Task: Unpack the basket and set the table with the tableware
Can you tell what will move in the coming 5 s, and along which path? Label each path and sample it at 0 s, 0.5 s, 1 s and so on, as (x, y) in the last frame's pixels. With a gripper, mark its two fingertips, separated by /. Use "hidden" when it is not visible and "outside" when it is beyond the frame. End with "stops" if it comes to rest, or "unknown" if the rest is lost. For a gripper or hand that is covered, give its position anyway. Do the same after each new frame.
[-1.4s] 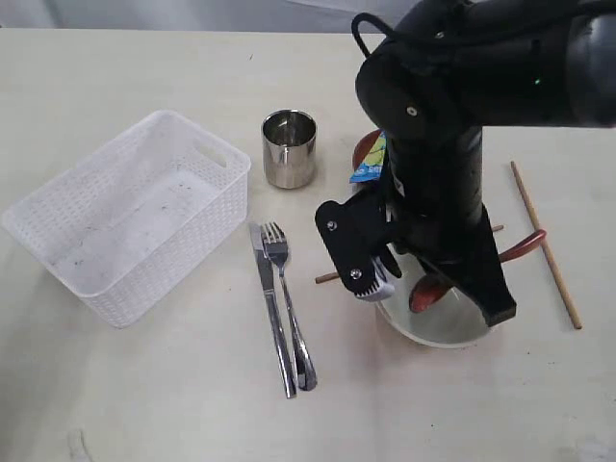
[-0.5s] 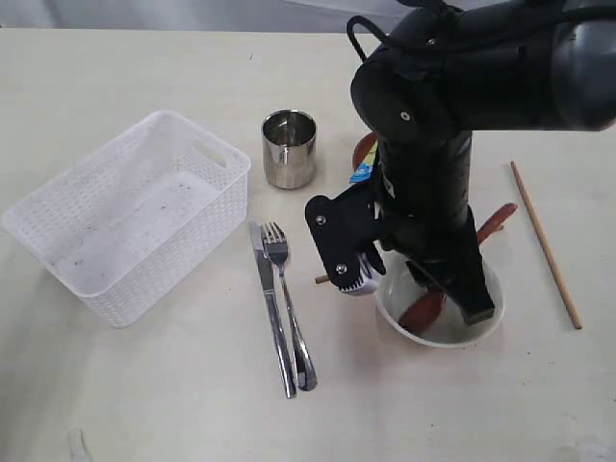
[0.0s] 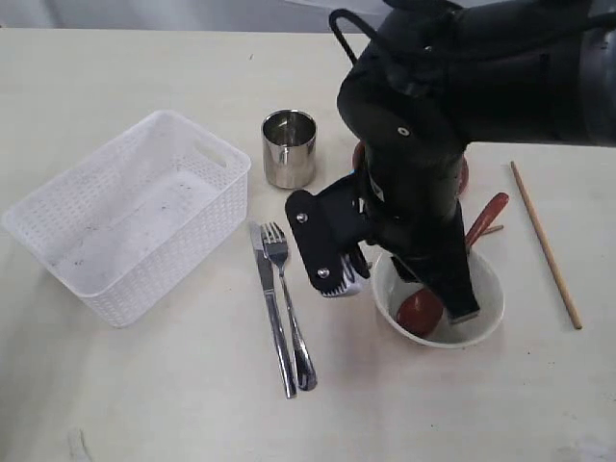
wooden chopstick: (409, 254) (409, 254) (409, 254) (409, 254) (406, 249) (392, 223) hidden hidden hidden (456, 250) (460, 284)
robot's right gripper: (425, 279)/(407, 241) (312, 258)/(315, 217) (319, 297)/(313, 262) (321, 298)/(314, 265) (337, 284)/(335, 276) (324, 268)/(323, 264) (316, 153)/(314, 148) (401, 103)/(401, 98) (430, 240)/(425, 236) (445, 328)/(439, 326) (458, 373)/(452, 372)

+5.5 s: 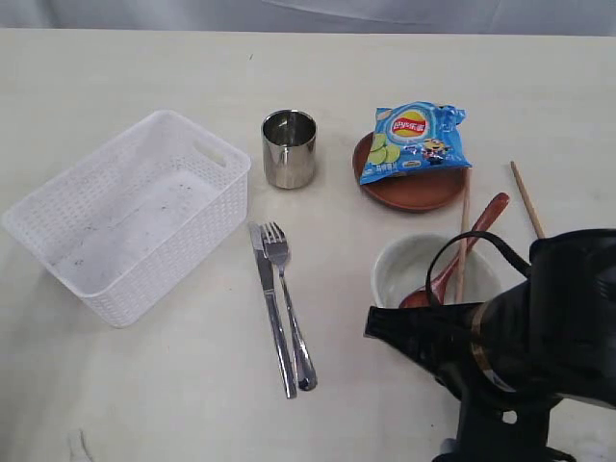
wooden chopstick: (462, 273) (441, 281) stops
wooden chopstick: (546, 245) (546, 245) (546, 245) (546, 245) (546, 245) (546, 245) (557, 239) (559, 227) (484, 274) (466, 283) (464, 284)
robot's right gripper: (453, 362)/(447, 360) (459, 365)/(440, 359) (471, 354)/(430, 319) (591, 204)/outside (543, 240)/(587, 245) (530, 246)/(571, 249) (550, 250)/(556, 250) (562, 211)/(568, 212) (474, 288)/(481, 290) (461, 280)/(467, 282) (459, 278)/(465, 280)

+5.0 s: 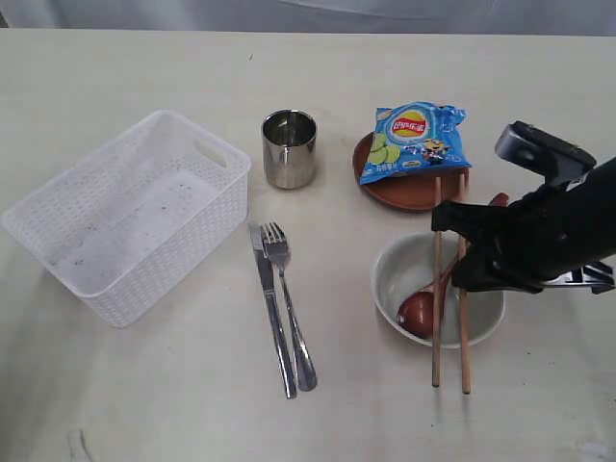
wooden chopstick: (464, 284) (459, 274) (458, 279) stops
robot's left gripper: outside outside outside outside outside outside outside outside (119, 163)/(119, 163) (110, 142)/(146, 150) (62, 140)/(99, 138)
robot's right gripper: (459, 278)/(465, 280) (455, 269)/(461, 271) (454, 272)/(460, 275) (439, 268)/(474, 281) (430, 260)/(470, 272) (432, 287)/(479, 291) (431, 288)/(479, 292) (419, 233)/(467, 236) (359, 181)/(412, 175) (313, 274)/(365, 253) (245, 362)/(297, 332)

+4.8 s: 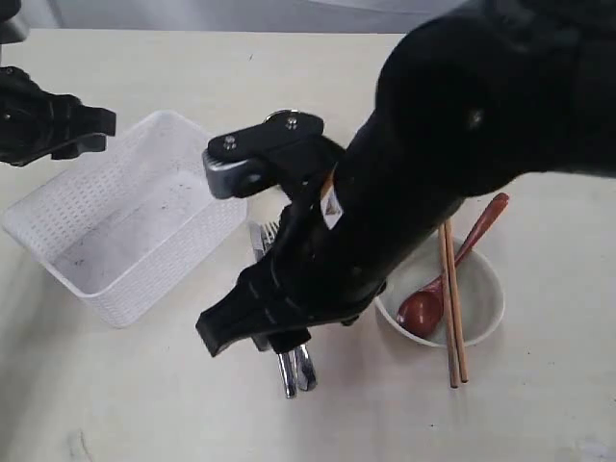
white plastic basket: (130, 216) (122, 205) (115, 194) (102, 176) (98, 171) (98, 171) (98, 171) (99, 171) (110, 162) (143, 146) (161, 139)
robot's left gripper: (78, 143)/(115, 144) (61, 139)/(99, 136) (50, 146)/(51, 146) (64, 183)/(64, 183) (8, 118)/(8, 118) outside outside (12, 222)/(13, 221) (57, 217)/(57, 217) (115, 197)/(115, 197) (163, 203)/(163, 203)
robot's right gripper: (253, 337)/(307, 306) (181, 318)/(233, 296) (166, 243)/(166, 243) (177, 164)/(177, 164) (179, 134)/(179, 134) (163, 153)/(163, 153) (204, 212)/(204, 212) (200, 205)/(200, 205) (199, 206)/(199, 206) (197, 194)/(197, 194) (201, 134)/(201, 134)

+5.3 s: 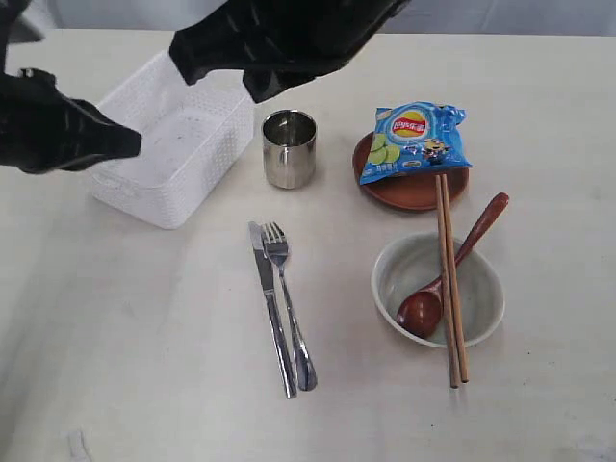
robot's left gripper: (141, 140)/(141, 141) outside outside outside outside outside outside outside outside outside outside
robot's right gripper: (256, 88)/(256, 88) outside outside outside outside stops

